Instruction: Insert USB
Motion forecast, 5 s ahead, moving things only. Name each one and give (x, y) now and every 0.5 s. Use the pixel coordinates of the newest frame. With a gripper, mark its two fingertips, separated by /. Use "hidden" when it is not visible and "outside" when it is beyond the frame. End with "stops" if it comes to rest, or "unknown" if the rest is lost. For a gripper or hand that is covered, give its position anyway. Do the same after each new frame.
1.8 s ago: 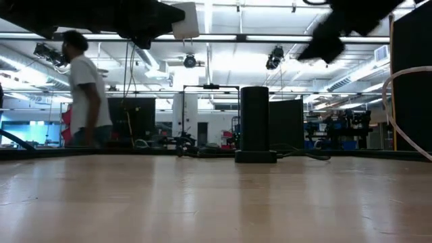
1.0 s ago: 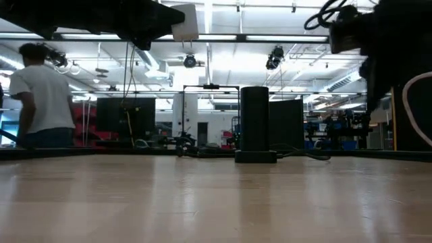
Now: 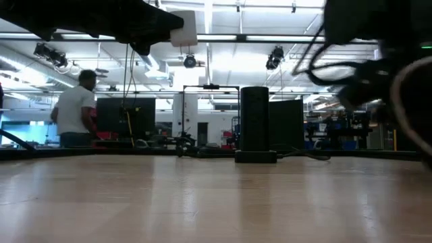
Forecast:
pink braided USB cable: (415, 118) (353, 136) (304, 151) (304, 151) (304, 151) (311, 141) (318, 132) (321, 128) stops
robot's right gripper: outside (275, 119)/(273, 121) (383, 107)/(381, 109) outside outside (425, 172)/(425, 172) (343, 94)/(343, 94) (390, 124)/(390, 123) (419, 167)/(419, 164) (416, 176)/(416, 176) (351, 121)/(351, 121)

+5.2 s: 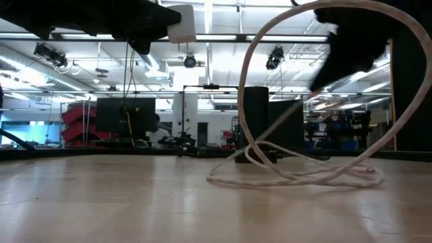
white USB wall charger: (181, 24) (180, 22) (188, 10) (206, 11) (207, 19) (212, 26) (262, 61) (334, 115) (359, 154) stops
pink braided USB cable: (321, 126) (314, 132) stops
robot's left gripper: (182, 24)/(180, 18) (182, 22)/(179, 17) (188, 7)/outside (208, 12)/(206, 5) (210, 23)/(208, 17) (210, 21)/(208, 14) (208, 34)/(206, 22) (208, 90)/(208, 86) (206, 95)/(206, 91) (204, 103)/(203, 100) (229, 146)/(231, 150)
robot's right gripper: (315, 92)/(315, 92) (268, 75)/(268, 75) (213, 56)/(216, 63) (201, 33)/(205, 46) (199, 24)/(202, 39) (200, 31)/(201, 37) (255, 42)/(255, 45) (344, 128)/(344, 129) (372, 170)/(370, 169) (360, 145)/(357, 147) (342, 139)/(341, 141)

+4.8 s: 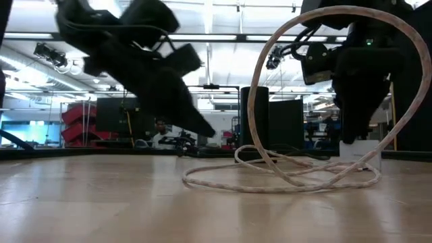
pink braided USB cable: (314, 132) (315, 132) (325, 137) (330, 138) (321, 134) (255, 132) (182, 131) (138, 132) stops
robot's left gripper: (214, 134)/(214, 135) (247, 153)/(250, 158) (260, 152)/(264, 156) (261, 154)/(265, 158) (259, 174)/(259, 175) (218, 134)/(218, 134) (177, 66)/(177, 66) (152, 61)/(152, 61) (157, 58)/(157, 58) stops
robot's right gripper: (348, 143)/(346, 144) (339, 137)/(338, 139) (334, 135)/(333, 137) (330, 134)/(329, 136) (326, 133)/(325, 134) (314, 122)/(313, 125) (259, 58)/(259, 62) (212, 46)/(216, 48) (197, 61)/(202, 59) (195, 56)/(199, 55) (197, 54)/(197, 54)

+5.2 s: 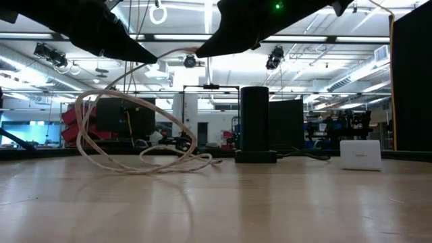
pink braided USB cable: (137, 132) (140, 134) (131, 131) (118, 129) (84, 132) (69, 137) (71, 141) (76, 143) (82, 144) (87, 145) (92, 145)
robot's left gripper: (156, 61)/(156, 60) (155, 26)/(154, 22) (181, 61)/(182, 59) (135, 63)/(141, 61) (141, 53)/(140, 46) (146, 47)/(142, 35) (161, 50)/(155, 36) (190, 61)/(189, 52) (183, 54)/(180, 43) (193, 49)/(189, 38) (196, 53)/(193, 45)
robot's right gripper: (198, 54)/(198, 54) (202, 61)/(202, 61) (190, 46)/(190, 46) (188, 41)/(188, 41) (190, 47)/(190, 47) (187, 42)/(187, 42) (187, 46)/(187, 46) (185, 44)/(185, 44) (187, 51)/(187, 51) (187, 51)/(187, 51) (188, 56)/(188, 56)

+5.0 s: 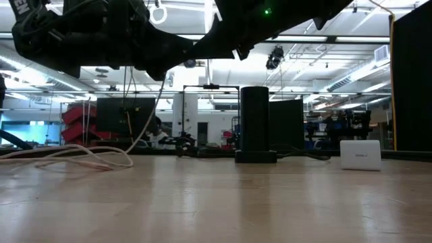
white USB wall charger: (360, 155) (360, 155) (360, 155) (360, 155) (360, 155) (360, 155) (360, 155) (342, 136) (267, 57) (254, 37) (251, 46)
pink braided USB cable: (92, 145) (94, 145) (95, 145) (96, 145) (96, 144) (96, 144) (96, 144) (98, 143) (110, 135) (124, 132) (132, 131)
robot's left gripper: (196, 53)/(193, 45) (195, 55)/(194, 52) (194, 51)/(193, 51) (194, 49)/(194, 49) (194, 49)/(194, 49) (193, 48)/(193, 48) (193, 48)/(193, 48) (193, 48)/(193, 48) (182, 6)/(182, 6) (207, 5)/(207, 5) (208, 8)/(208, 8)
robot's right gripper: (188, 56)/(188, 56) (190, 59)/(190, 59) (191, 61)/(191, 61) (209, 50)/(213, 51) (291, 87)/(294, 92) (355, 132)/(356, 135) (362, 164)/(361, 165) (357, 163)/(356, 163) (262, 55)/(256, 63) (251, 34)/(246, 44) (253, 40)/(248, 51)

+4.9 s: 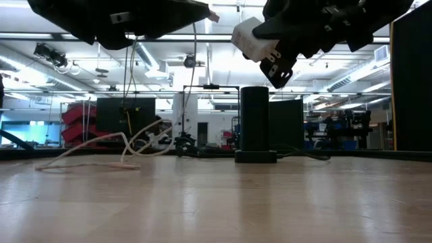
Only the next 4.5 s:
white USB wall charger: (255, 40) (232, 71) (220, 57) (216, 44) (212, 31) (208, 30) (206, 37) (206, 51) (205, 61) (203, 64)
pink braided USB cable: (132, 131) (132, 132) (125, 135) (124, 135) (124, 135) (123, 135) (119, 136) (114, 139) (111, 141) (109, 143)
robot's left gripper: (209, 9)/(209, 9) (205, 14)/(205, 14) (194, 17)/(194, 17) (193, 15)/(193, 15) (191, 11)/(191, 11) (191, 11)/(191, 11) (191, 18)/(191, 18) (204, 32)/(200, 33) (210, 53)/(204, 56) (205, 55)/(199, 57)
robot's right gripper: (253, 38)/(248, 49) (231, 74)/(227, 84) (218, 57)/(214, 68) (215, 39)/(210, 51) (209, 29)/(204, 42) (202, 28)/(198, 41) (194, 28)/(192, 40) (197, 43)/(195, 54) (196, 73)/(197, 80) (195, 73)/(196, 77)

